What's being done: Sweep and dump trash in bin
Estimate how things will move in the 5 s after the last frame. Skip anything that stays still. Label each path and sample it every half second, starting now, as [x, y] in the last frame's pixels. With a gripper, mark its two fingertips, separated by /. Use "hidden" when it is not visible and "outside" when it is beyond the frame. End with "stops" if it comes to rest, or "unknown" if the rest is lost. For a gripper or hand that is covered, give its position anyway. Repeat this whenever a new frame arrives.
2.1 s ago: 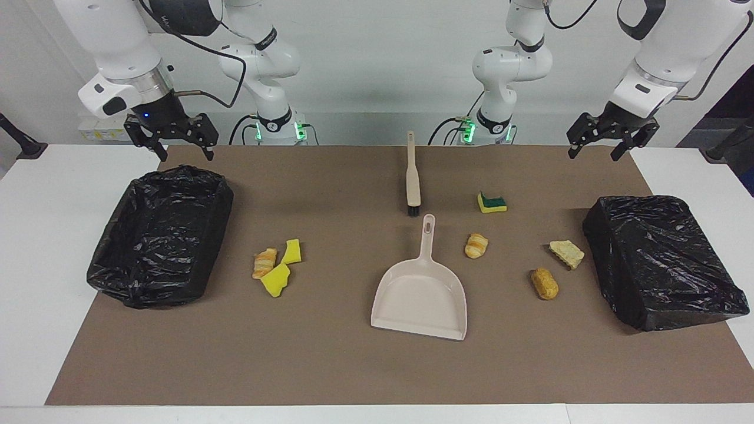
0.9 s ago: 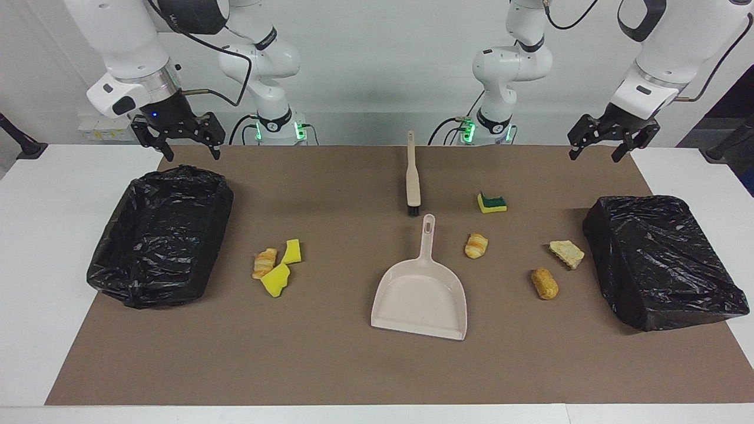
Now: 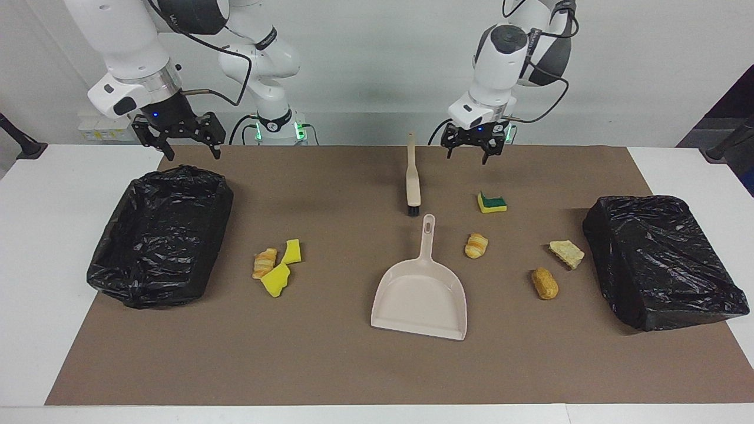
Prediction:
beige hand brush with black bristles: [412, 180] [412, 180] [413, 180] [424, 179] [469, 188] [534, 204] [577, 226] [573, 241] [532, 241] [507, 240] [521, 243]
pale bread chunk: [567, 253] [567, 253] [567, 253] [567, 253] [567, 253] [567, 253] [566, 253] [558, 253] [519, 253] [489, 254] [490, 254]
golden oval bread roll: [544, 283] [544, 283] [544, 283] [544, 283] [544, 283] [544, 283] [544, 283] [544, 283] [522, 287] [502, 291] [503, 291]
robot's left gripper: [453, 158]/[486, 163] [406, 157]/[434, 162] [400, 161]/[417, 164] [416, 160]/[423, 160] [455, 163]/[464, 163] [517, 178]/[526, 176] [570, 204]/[580, 202] [565, 215]/[574, 215] [518, 219]/[526, 219] [505, 214]/[514, 215] [536, 221]/[544, 220]
robot's right gripper: [174, 158]/[217, 156] [206, 160]/[248, 155] [304, 192]/[341, 188] [354, 208]/[388, 207] [380, 220]/[413, 220] [404, 228]/[436, 227] [410, 230]/[440, 229] [420, 238]/[444, 236] [422, 242]/[434, 241] stops

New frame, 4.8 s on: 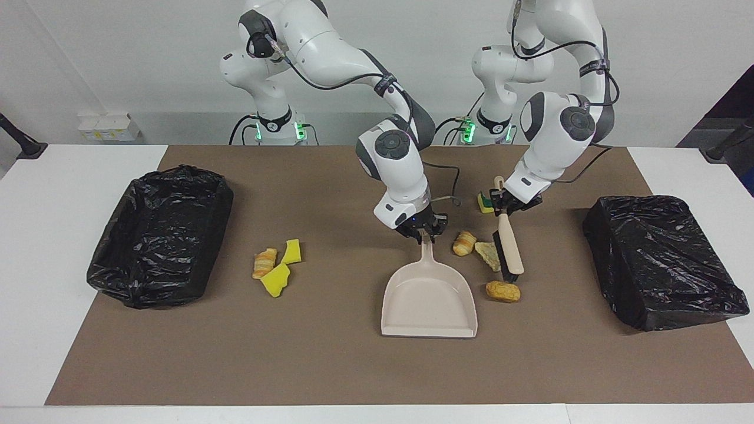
beige dustpan: [429, 291] [428, 292] [417, 294] [404, 265] [394, 240] [398, 220] [404, 213] stops
beige hand brush with black bristles: [508, 239] [548, 251] [547, 252] [542, 256] [539, 264] [520, 281] [503, 266] [501, 258] [494, 250] [455, 225] [445, 218]
small croissant piece: [463, 243] [463, 243] [463, 243] [463, 243] [463, 243] [463, 243] [460, 241] [451, 238] [440, 234] [410, 224] [396, 217]
pale bread chunk: [489, 254] [491, 254] [491, 254] [491, 254] [491, 254] [491, 254] [485, 249] [476, 241] [465, 232] [435, 209] [420, 200]
golden oval bread roll: [503, 291] [503, 290] [503, 290] [503, 290] [503, 290] [493, 287] [476, 278] [464, 272] [458, 271] [441, 268] [435, 267]
robot's left gripper: [534, 218]/[542, 217] [533, 225]/[541, 224] [531, 226]/[540, 225] [527, 231]/[535, 231] [529, 240]/[538, 240] [523, 259]/[532, 262] [507, 239]/[515, 243] [517, 233]/[525, 237] [506, 230]/[514, 234] [464, 205]/[471, 209] [437, 181]/[444, 185]
robot's right gripper: [416, 243]/[430, 242] [417, 242]/[428, 241] [399, 242]/[410, 240] [367, 214]/[377, 209] [343, 201]/[351, 193] [343, 193]/[349, 184] [355, 187]/[361, 178] [351, 183]/[357, 175] [355, 183]/[361, 175] stops

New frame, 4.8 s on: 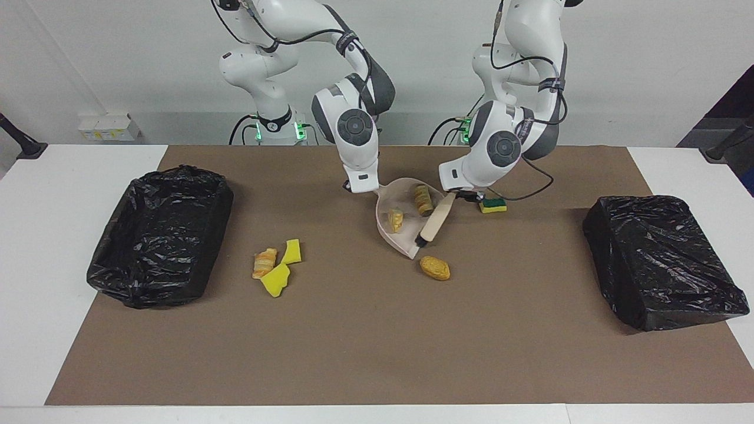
beige dustpan: [405, 213] [405, 213] [403, 216] [399, 224] [398, 227] [401, 225] [401, 219] [399, 212] stops
beige hand brush with black bristles: [438, 214] [460, 226] [473, 251] [457, 252] [431, 234] [445, 226] [477, 221] [495, 205] [496, 187] [477, 196] [451, 203]
green and yellow sponge: [491, 203] [491, 203] [491, 203] hidden [491, 203] [491, 203] [491, 203] [493, 200] [491, 198] [470, 208] [441, 215]
pale bread chunk: [423, 200] [413, 199] [408, 202] [405, 210] [404, 212] [405, 209] [404, 202] [400, 196] stops
golden oval bread roll: [435, 267] [435, 267] [435, 267] [423, 258] [403, 238] [400, 228] [405, 222] [404, 215] stops
robot's left gripper: [440, 185]/[447, 189] [464, 194]/[472, 199] [483, 233]/[491, 237] [465, 228]/[472, 234] [442, 203]/[449, 209] [457, 199]/[466, 200] [471, 192]/[478, 188] [476, 170]/[482, 164] [469, 172]/[475, 168] [449, 183]/[456, 181] [416, 181]/[423, 181]
robot's right gripper: [359, 184]/[366, 176] [359, 184]/[366, 176] [357, 187]/[363, 179] [351, 197]/[357, 189] [350, 198]/[357, 190] [352, 205]/[356, 196] [350, 204]/[352, 194] stops

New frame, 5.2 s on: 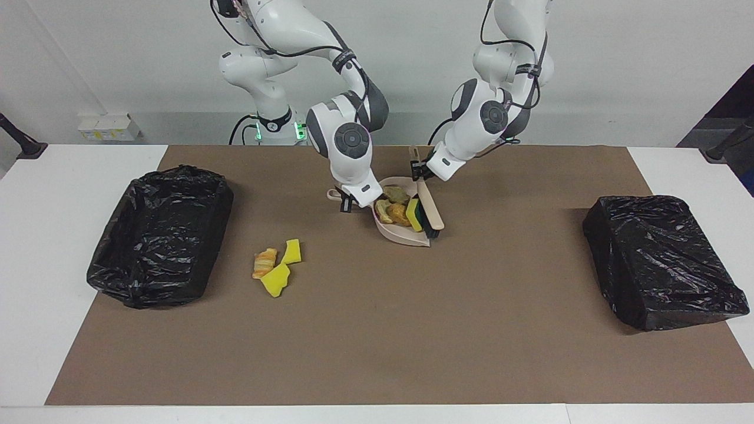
beige dustpan: [397, 210] [397, 210] [397, 210] [397, 210] [395, 213] [392, 216] [389, 230] [362, 231] [295, 207] [208, 188] [170, 179]
beige hand brush with black bristles: [428, 201] [430, 197] [420, 182] [419, 167] [435, 170] [453, 173] [516, 199] [510, 199] [466, 189] [421, 180] [410, 174]
green and yellow sponge: [415, 213] [416, 210] [402, 201] [399, 198] [399, 197] [400, 196] [411, 204] [385, 204] [318, 177] [234, 160] [197, 153]
small croissant piece: [383, 211] [383, 211] [383, 211] [383, 211] [380, 213] [378, 215] [374, 229] [347, 232] [279, 209] [194, 189] [155, 180]
pale bread chunk: [397, 194] [397, 194] [396, 193] [394, 193] [392, 196] [390, 199] [392, 213] [366, 215] [301, 191] [217, 173] [178, 166]
golden oval bread roll: [399, 214] [400, 214] [401, 214] [399, 214] [398, 216] [396, 218] [390, 233] [362, 235] [294, 211] [208, 193] [171, 184]
robot's left gripper: [414, 181]/[421, 181] [419, 174]/[426, 174] [410, 163]/[417, 162] [406, 144]/[414, 143] [413, 138]/[421, 137] [457, 160]/[465, 158] [498, 174]/[506, 172] [488, 172]/[497, 170] [447, 165]/[455, 164] [411, 160]/[419, 159] [400, 156]/[408, 156]
robot's right gripper: [347, 205]/[348, 195] [347, 205]/[348, 195] [347, 205]/[348, 195] [347, 205]/[348, 195] [343, 204]/[344, 195] [346, 210]/[349, 200] [335, 220]/[338, 210] [302, 223]/[306, 212] [228, 202]/[231, 191] [146, 180]/[150, 169] [82, 167]/[87, 156]

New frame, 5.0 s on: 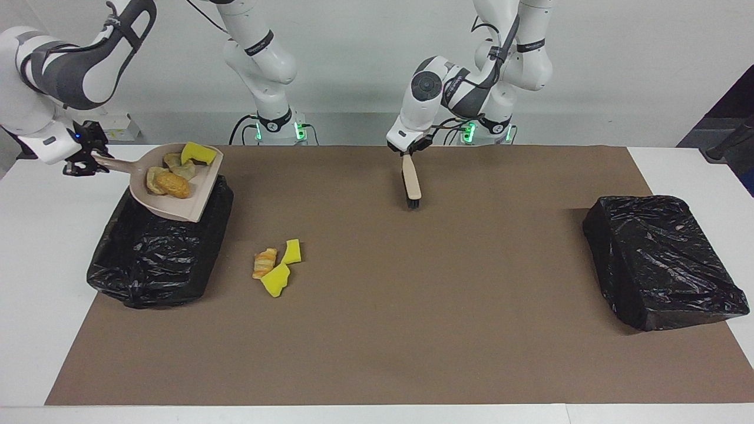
beige dustpan: [172, 179] [136, 181] [110, 206] [97, 201] [89, 194] [104, 191] [154, 204] [217, 235] [272, 246] [311, 247] [377, 253]
green and yellow sponge: [198, 153] [166, 157] [150, 186] [181, 204] [185, 202] [187, 201] hidden hidden [187, 201] stops
small croissant piece: [157, 180] [121, 179] [105, 201] [126, 201] [149, 205] [161, 207] hidden [161, 207] stops
pale bread chunk: [179, 166] [146, 166] [127, 188] [140, 188] [157, 213] [166, 227] hidden [166, 227] stops
golden oval bread roll: [172, 184] [139, 184] [130, 214] [170, 218] [179, 239] [184, 250] hidden hidden [184, 250] stops
robot's left gripper: [400, 156]/[408, 156] [399, 157]/[411, 156] [410, 161]/[439, 159] [482, 177]/[513, 175] [538, 167]/[573, 168] [565, 148]/[605, 148] [574, 151]/[613, 151] [573, 151]/[613, 151] [569, 149]/[610, 150] [575, 149]/[616, 149] [577, 149]/[618, 149]
robot's right gripper: [83, 168]/[88, 157] [41, 171]/[48, 160] [36, 178]/[45, 168] [20, 175]/[29, 164] [2, 164]/[11, 153] [8, 157]/[17, 145] [77, 175]/[85, 164] [155, 194]/[166, 184] [244, 189]/[257, 182] [335, 191]/[347, 187] [384, 206]/[396, 204]

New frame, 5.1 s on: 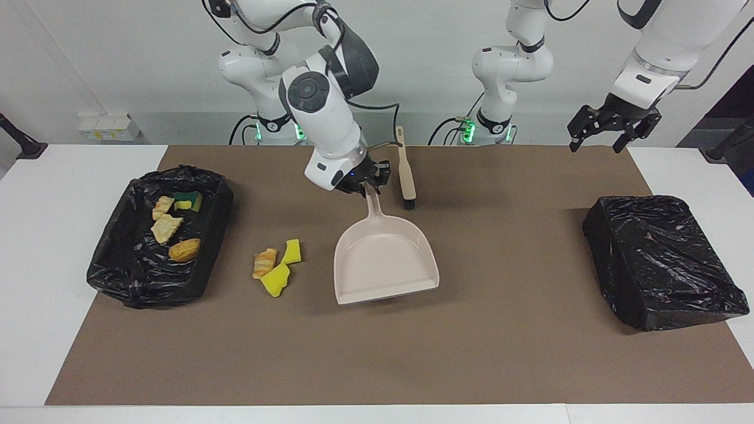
beige dustpan: [384, 253] [413, 281] [413, 281] [413, 281] [413, 281] [413, 281] [413, 281] [413, 281] [413, 281] [410, 281] [404, 281]
robot's left gripper: [577, 149]/[618, 149] [566, 149]/[606, 151] [567, 148]/[606, 149] [562, 152]/[602, 153] [510, 187]/[549, 194] [456, 229]/[493, 235] [410, 238]/[445, 244] [388, 237]/[421, 241] [393, 233]/[425, 236] [399, 228]/[411, 229] [400, 229]/[411, 229]
robot's right gripper: [386, 210]/[397, 208] [401, 231]/[412, 229] [400, 229]/[418, 226] [379, 210]/[412, 203] [372, 172]/[405, 170] [384, 134]/[413, 134] [392, 147]/[418, 146] [393, 152]/[415, 151] [390, 147]/[407, 147] [392, 151]/[400, 150] [377, 146]/[385, 145]

